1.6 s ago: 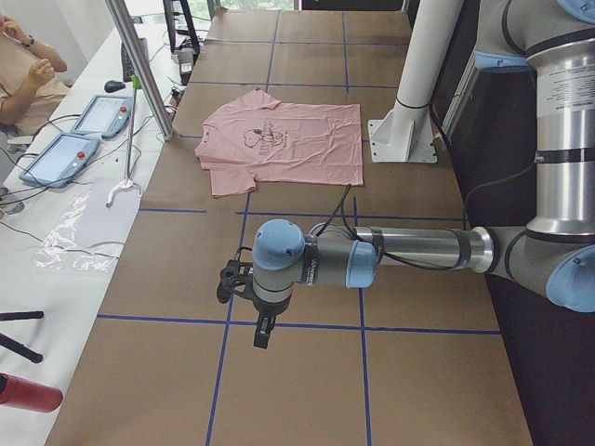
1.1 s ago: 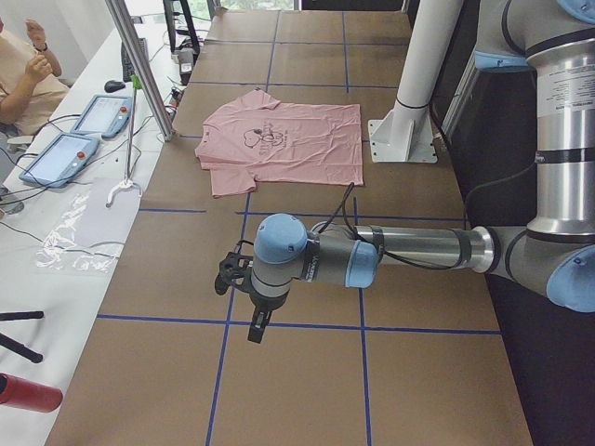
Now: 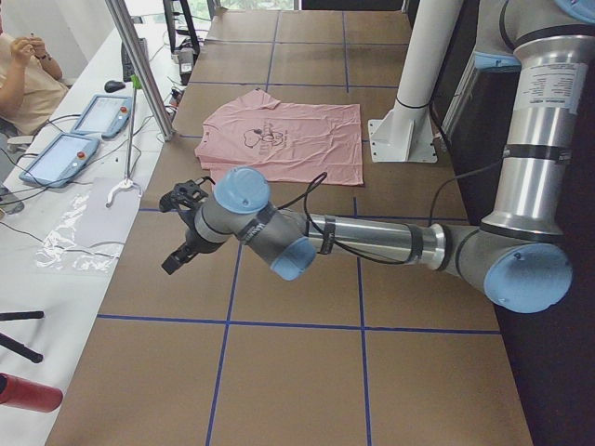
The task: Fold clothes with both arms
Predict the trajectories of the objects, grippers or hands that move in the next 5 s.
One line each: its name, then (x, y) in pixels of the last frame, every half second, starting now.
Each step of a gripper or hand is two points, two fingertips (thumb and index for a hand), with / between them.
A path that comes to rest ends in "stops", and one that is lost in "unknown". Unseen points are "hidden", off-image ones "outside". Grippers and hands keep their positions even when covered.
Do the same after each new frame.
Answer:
human hand on the left: (25, 39)/(32, 43) (26, 35)/(32, 36) (26, 30)/(32, 30) (27, 26)/(33, 23) outside outside outside outside outside outside outside
human hand on the right: (29, 42)/(30, 35) (39, 55)/(40, 54) (50, 68)/(50, 73) (60, 82)/(59, 92) (61, 81)/(62, 90) stops
robot's left gripper: (173, 268)/(202, 246) (188, 219)/(211, 199) (204, 207)/(225, 188) stops
robot's right gripper: (281, 1)/outside (267, 20)/(265, 13) (252, 61)/(253, 54) (252, 87)/(253, 80) (254, 93)/(255, 86) (256, 94)/(257, 88) (256, 94)/(258, 88) (257, 94)/(258, 88) (255, 91)/(256, 91) (250, 95)/(250, 94) (248, 108)/(248, 108)

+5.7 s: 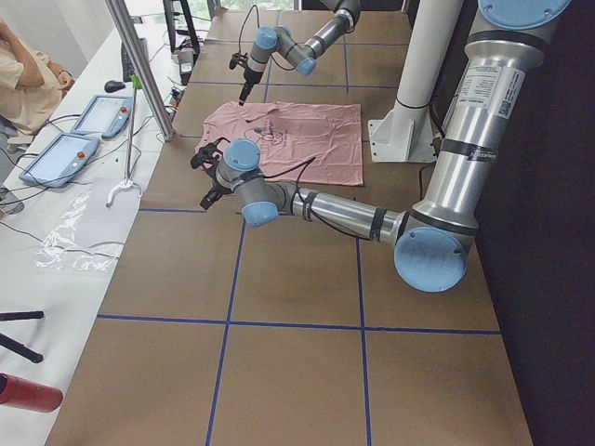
robot's left gripper: (208, 204)/(227, 186) (217, 193)/(226, 178) (216, 191)/(221, 180) (212, 195)/(216, 185) (214, 197)/(217, 190) (215, 198)/(218, 191) (217, 192)/(217, 192) (219, 184)/(219, 184) (228, 166)/(228, 166) (241, 145)/(241, 145) (236, 140)/(236, 140)
robot's right gripper: (243, 107)/(248, 98) (247, 70)/(249, 61) (263, 38)/(261, 31) stops

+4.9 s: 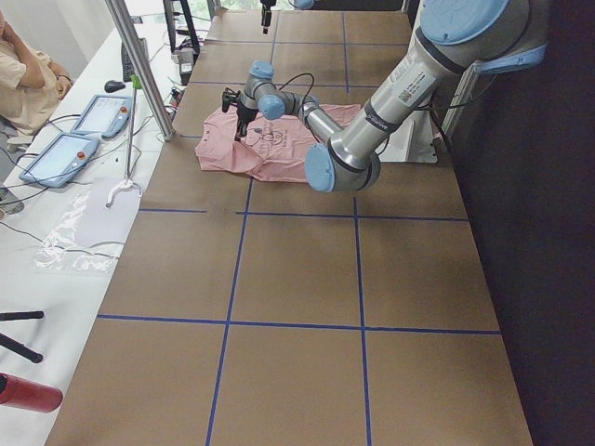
human hand on the left: outside outside (5, 21)/(6, 15) (17, 31)/(20, 26) (37, 48)/(41, 48) (57, 66)/(62, 69) outside outside outside (50, 56)/(59, 58) (56, 63)/(64, 65)
human hand on the right: (59, 86)/(59, 97) (59, 85)/(60, 96) (59, 85)/(60, 95) (59, 83)/(59, 92) (57, 76)/(55, 82) (55, 70)/(51, 72) (56, 70)/(53, 71) (60, 74)/(61, 79) (63, 79)/(69, 86) stops
robot's left gripper: (237, 141)/(237, 140) (244, 138)/(247, 128) (265, 134)/(271, 117) (295, 139)/(300, 120) (321, 157)/(323, 138) (340, 178)/(339, 165) (349, 186)/(349, 175) (353, 187)/(353, 178) (358, 187)/(357, 179) stops
robot's right gripper: (266, 35)/(264, 28) (266, 36)/(265, 29) (281, 51)/(282, 46) (315, 77)/(318, 71) (340, 90)/(343, 84) stops

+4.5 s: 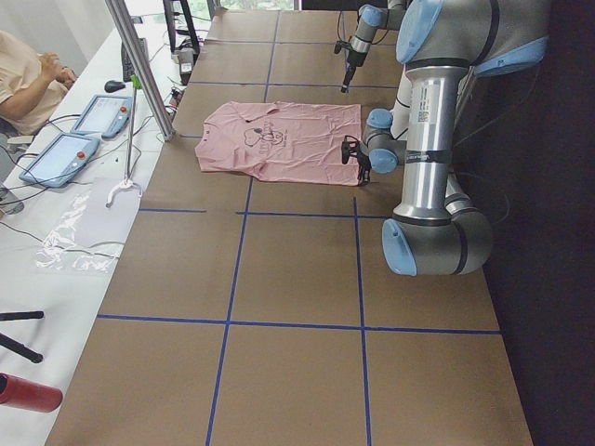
human hand on the left: (50, 56)/(59, 58) (56, 63)/(64, 65) (62, 71)/(69, 73) (67, 76)/(73, 79) (66, 76)/(72, 80) (63, 78)/(70, 81) stops
robot's left gripper: (360, 186)/(360, 179) (361, 184)/(361, 181) (361, 181)/(361, 181) (361, 179)/(361, 178) (361, 177)/(361, 176) (361, 176)/(361, 175) (361, 175)/(361, 175) (369, 153)/(369, 153) (369, 110)/(369, 110) (345, 110)/(345, 110) (298, 121)/(298, 121)
robot's right gripper: (343, 93)/(346, 86) (343, 93)/(346, 86) (347, 98)/(350, 91) (354, 105)/(357, 99) (357, 107)/(359, 101) (358, 107)/(358, 105) (358, 106)/(358, 106) (358, 89)/(358, 89) (364, 54)/(364, 54) (346, 51)/(346, 51) (302, 60)/(302, 60)

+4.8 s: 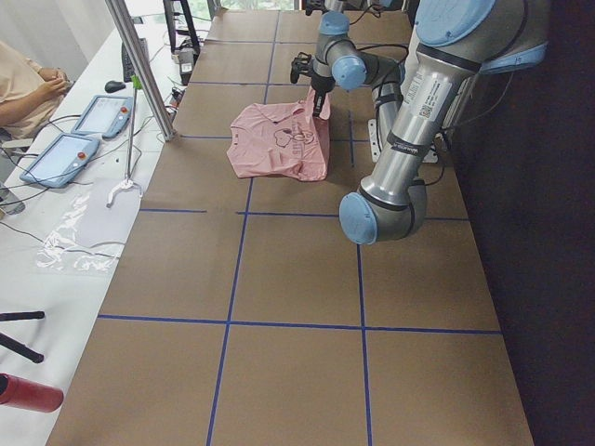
robot's left gripper: (317, 116)/(317, 116) (279, 129)/(279, 129) (253, 150)/(254, 150) (244, 166)/(244, 165) (243, 169)/(243, 168) (245, 168)/(251, 156) (275, 174)/(282, 156) (306, 181)/(308, 167) (312, 182)/(313, 170) (313, 181)/(315, 172) (314, 178)/(314, 175)
robot's right gripper: (320, 58)/(320, 58) (283, 67)/(283, 67) (265, 82)/(265, 82) (258, 93)/(258, 92) (256, 92)/(256, 92) (253, 94)/(256, 87) (259, 87)/(262, 76) stops

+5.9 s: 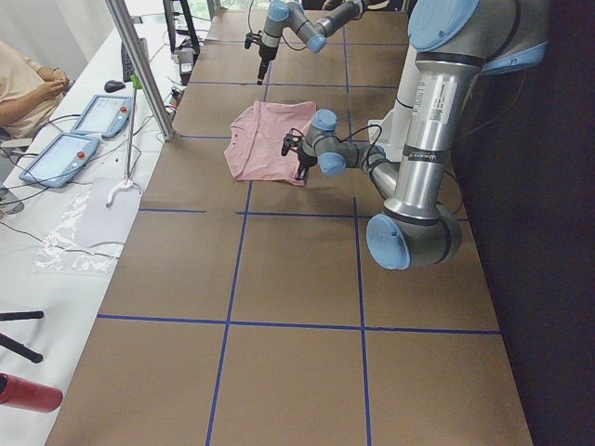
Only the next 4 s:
pink T-shirt: (271, 143) (263, 151) (256, 158) (253, 162) (250, 164) stops
robot's left gripper: (297, 179)/(297, 179) (263, 195)/(263, 195) (220, 205)/(220, 205) (190, 205)/(191, 204) (179, 208)/(191, 197) (179, 205)/(195, 192) stops
robot's right gripper: (260, 86)/(263, 76) (260, 86)/(263, 76) (260, 86)/(263, 76) (260, 86)/(263, 76) (257, 97)/(263, 87) (259, 118)/(265, 109) (265, 129)/(269, 121) (270, 133)/(273, 126) (273, 132)/(274, 130)

